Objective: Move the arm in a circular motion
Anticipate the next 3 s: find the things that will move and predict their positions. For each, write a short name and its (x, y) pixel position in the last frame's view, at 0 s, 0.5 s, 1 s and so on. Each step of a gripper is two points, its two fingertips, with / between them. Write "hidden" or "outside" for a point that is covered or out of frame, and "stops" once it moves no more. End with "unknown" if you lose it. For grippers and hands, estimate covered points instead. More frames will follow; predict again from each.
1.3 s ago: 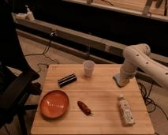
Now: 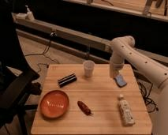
robot's right gripper: (112, 78)/(111, 76) (111, 78)/(110, 77) (107, 78)/(106, 77) (108, 76)/(107, 75) (107, 78)/(106, 77) (105, 79)/(105, 78) (107, 79)/(106, 78)

